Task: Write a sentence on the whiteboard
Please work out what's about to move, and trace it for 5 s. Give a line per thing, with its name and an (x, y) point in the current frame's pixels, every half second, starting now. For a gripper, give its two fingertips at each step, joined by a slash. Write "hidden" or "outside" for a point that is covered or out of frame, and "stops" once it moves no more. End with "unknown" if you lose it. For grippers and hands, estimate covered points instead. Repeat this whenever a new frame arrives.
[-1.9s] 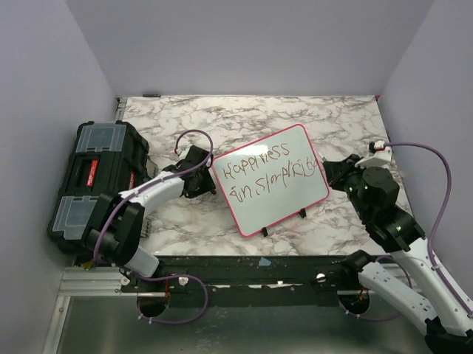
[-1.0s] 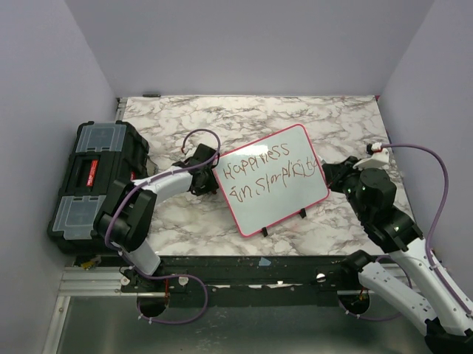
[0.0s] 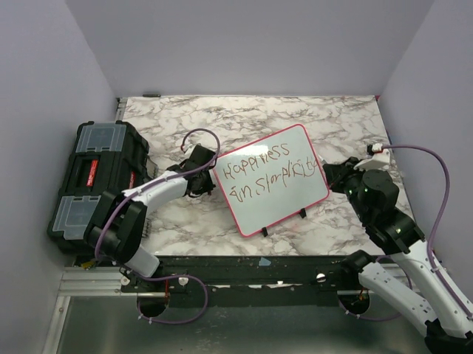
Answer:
white marker pen: (329, 165) (312, 167) (295, 169) (284, 173) (282, 180) (282, 187) (282, 190) (279, 190) (276, 191) (275, 193) (273, 194)
red-brown marker cap: (210, 191) (207, 182) (204, 172) (209, 171) (228, 182) (244, 190) (250, 193) (251, 193) stops
robot's left gripper: (207, 188)/(209, 188) (200, 182)/(202, 182) (195, 170)/(196, 170) (204, 171)/(206, 171) (232, 186)/(233, 187) (248, 195)/(248, 197) (250, 191)/(251, 193) (251, 192)/(251, 194) (252, 193)/(252, 195) stops
robot's right gripper: (326, 164)/(328, 165) (313, 161)/(315, 161) (295, 163)/(297, 163) (281, 174)/(282, 173) (279, 182)/(280, 181) (281, 185)/(282, 184) (281, 190)/(282, 189) (278, 189)/(279, 188) (276, 190)/(277, 189) stops

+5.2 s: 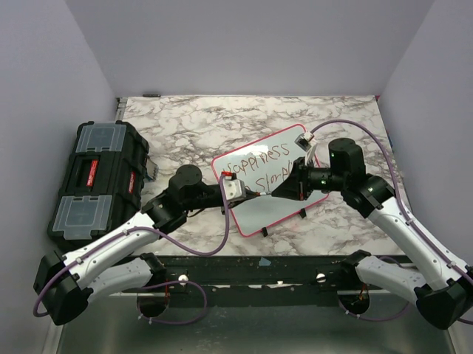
white marker pen: (272, 194) (270, 195) (271, 193) (271, 192) (271, 192) (271, 192) (272, 194) (277, 191) (296, 177) (325, 166) (337, 178)
red-brown marker cap: (255, 194) (255, 194) (255, 193) (255, 192) (255, 192) (256, 192) (258, 194) (263, 191) (283, 173) (319, 157) hidden
robot's left gripper: (257, 194)/(257, 195) (261, 194)/(261, 194) (258, 188)/(259, 189) (240, 181)/(249, 200) (248, 184)/(254, 198) (257, 191)/(258, 195) (259, 194)/(261, 198) (260, 196)/(262, 200) (247, 158)/(261, 184) (201, 150)/(228, 162) (170, 164)/(199, 169)
robot's right gripper: (273, 193)/(273, 192) (270, 194)/(271, 193) (271, 192)/(271, 192) (271, 192)/(272, 191) (271, 192)/(272, 191) (271, 191)/(272, 191) (272, 192)/(273, 192) (272, 193)/(273, 192) (295, 171)/(297, 171) (327, 162)/(329, 163) (341, 164)/(343, 165)

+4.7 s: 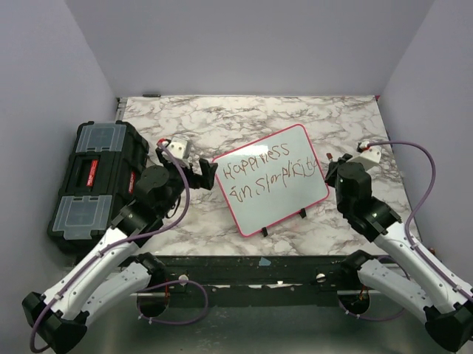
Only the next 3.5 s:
white marker pen: (333, 167) (339, 183) (338, 196) (335, 205) stops
red-brown marker cap: (330, 156) hidden hidden (339, 192) stops
robot's left gripper: (188, 154)/(216, 163) (165, 166)/(195, 171) (163, 173)/(192, 181) (165, 176)/(194, 185) stops
robot's right gripper: (333, 163)/(335, 163) (347, 168)/(349, 169) (342, 179)/(344, 180) (339, 180)/(350, 190) (346, 148)/(365, 166) (351, 130)/(373, 148) (322, 146)/(342, 153) (307, 155)/(326, 157)

